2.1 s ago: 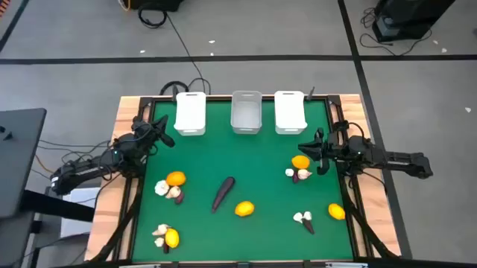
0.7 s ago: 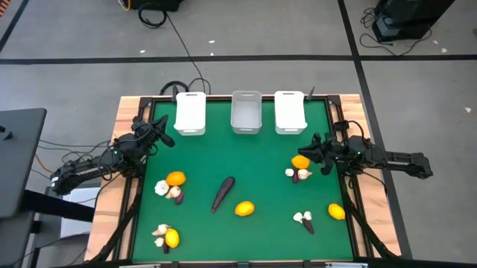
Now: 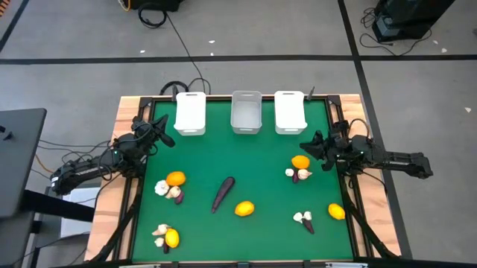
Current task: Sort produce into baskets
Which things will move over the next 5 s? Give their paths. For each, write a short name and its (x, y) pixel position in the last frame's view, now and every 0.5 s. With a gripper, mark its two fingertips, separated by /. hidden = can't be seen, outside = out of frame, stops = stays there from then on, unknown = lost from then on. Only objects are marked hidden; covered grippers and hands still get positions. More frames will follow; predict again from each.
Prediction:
large purple eggplant: (224, 194) (224, 194) (224, 194) (224, 194) (224, 194) (224, 194) (224, 194) (222, 192) (220, 177) (227, 145) (237, 107)
robot's left gripper: (168, 116)/(168, 116) (166, 113)/(166, 113) (176, 120)/(176, 120) (190, 131)/(190, 131) (206, 144)/(208, 152) (200, 153)/(202, 161) (222, 168)/(224, 179) (228, 177)/(229, 193) (227, 173)/(228, 181) (246, 129)/(248, 139) (248, 93)/(253, 100)
robot's right gripper: (300, 145)/(300, 143) (310, 121)/(310, 119) (302, 122)/(304, 120) (285, 123)/(289, 117) (276, 139)/(279, 132) (277, 145)/(280, 138) (268, 148)/(272, 141) (267, 154)/(271, 148) (266, 154)/(270, 149) (268, 162)/(271, 156) (267, 163)/(270, 156)

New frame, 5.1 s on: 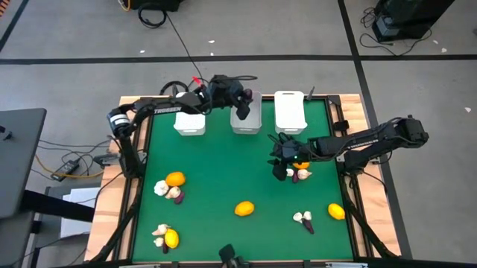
large purple eggplant: (239, 99) (243, 103) (247, 109) (249, 111) stops
garlic bulb: (304, 174) (304, 174) (304, 174) (304, 174) (304, 174) hidden hidden hidden hidden (329, 177) (329, 177)
robot's left gripper: (248, 94)/(253, 101) (249, 98)/(254, 105) (250, 99)/(255, 107) (240, 96)/(249, 107) (236, 110)/(242, 123) (237, 136)/(240, 150) (239, 139)/(242, 153) (240, 139)/(243, 152) (240, 140)/(243, 154) (240, 140)/(243, 153) (254, 147)/(255, 161)
robot's right gripper: (267, 162)/(270, 155) (267, 159)/(270, 152) (268, 158)/(271, 151) (268, 158)/(271, 150) (276, 161)/(280, 154) (288, 185)/(290, 178) (297, 180)/(300, 173) (304, 179)/(308, 172) (305, 180)/(310, 174) (307, 180)/(308, 178) (279, 168)/(279, 166)

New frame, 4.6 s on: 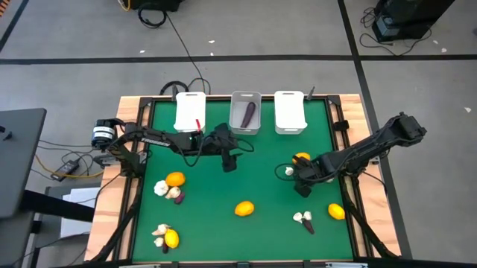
small purple eggplant: hidden hidden (266, 159) (264, 157) (263, 156) (256, 130) (244, 117) (237, 112) (237, 110) hidden hidden
robot's left gripper: (240, 140)/(243, 153) (257, 151)/(257, 165) (260, 154)/(259, 164) (262, 150)/(262, 159) (262, 152)/(262, 156) (256, 125)/(257, 127) (240, 106)/(242, 109) (238, 103)/(243, 111) (239, 99)/(243, 107) (248, 112)/(251, 121) (251, 115)/(255, 123)
robot's right gripper: (305, 179)/(306, 179) (273, 166)/(273, 165) (264, 160)/(264, 158) (260, 157)/(260, 156) (261, 158)/(261, 156) (268, 153)/(274, 145) (270, 152)/(277, 144) (269, 160)/(275, 152) (295, 193)/(300, 189) (308, 225)/(312, 220) (308, 236)/(313, 228)

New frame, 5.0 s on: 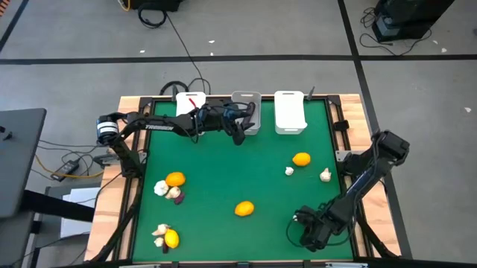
small dark eggplant: hidden hidden (279, 171) (272, 153) (263, 141) (262, 140) hidden hidden (237, 122) stops
robot's left gripper: (251, 115)/(255, 123) (256, 121)/(259, 131) (261, 133)/(261, 143) (262, 134)/(262, 145) (263, 134)/(262, 145) (263, 133)/(263, 138) (243, 104)/(246, 108) (242, 103)/(246, 108) (236, 116)/(239, 123) (196, 171)/(197, 179) (186, 194)/(190, 202)
robot's right gripper: (308, 236)/(313, 228) (310, 230)/(311, 229) (283, 192)/(284, 190) (272, 153)/(273, 151) (262, 141)/(263, 139) (259, 143)/(261, 140) (259, 150)/(264, 144) (260, 149)/(264, 142) (263, 153)/(267, 146) (262, 158)/(265, 152) (256, 144)/(259, 137)

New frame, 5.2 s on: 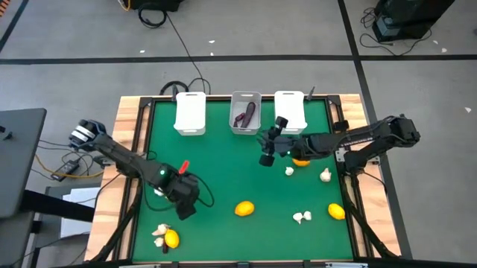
small purple eggplant: hidden hidden hidden hidden hidden (240, 155) (245, 151) (246, 140) (247, 128) (248, 119) hidden
robot's left gripper: (182, 198)/(186, 206) (179, 197)/(184, 204) (178, 197)/(182, 205) (189, 197)/(191, 201) (221, 165)/(222, 169) (240, 151)/(242, 156) (243, 149)/(245, 154) (225, 149)/(228, 156) (211, 167)/(214, 174) (188, 197)/(189, 205) (171, 241)/(173, 249)
robot's right gripper: (256, 137)/(258, 130) (252, 132)/(255, 126) (252, 134)/(255, 127) (250, 141)/(252, 134) (248, 162)/(247, 155) (246, 159)/(245, 151) (245, 154)/(245, 152) (250, 118)/(250, 117) (249, 108)/(252, 105) (241, 119)/(244, 112) (236, 132)/(239, 124)

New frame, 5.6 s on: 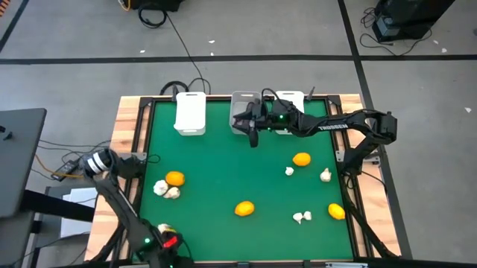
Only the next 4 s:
robot's left gripper: outside (162, 255)/(169, 258) (164, 247)/(171, 250) (166, 250)/(170, 251) (170, 239)/(174, 241) (203, 193)/(206, 197) (228, 161)/(230, 165) (231, 152)/(233, 156) (232, 153)/(234, 157)
robot's right gripper: (232, 125)/(234, 117) (231, 130)/(232, 121) (232, 132)/(233, 123) (232, 133)/(233, 124) (233, 140)/(232, 132) (242, 163)/(235, 155) (242, 164)/(235, 156) (240, 163)/(234, 154) (236, 158)/(232, 151)

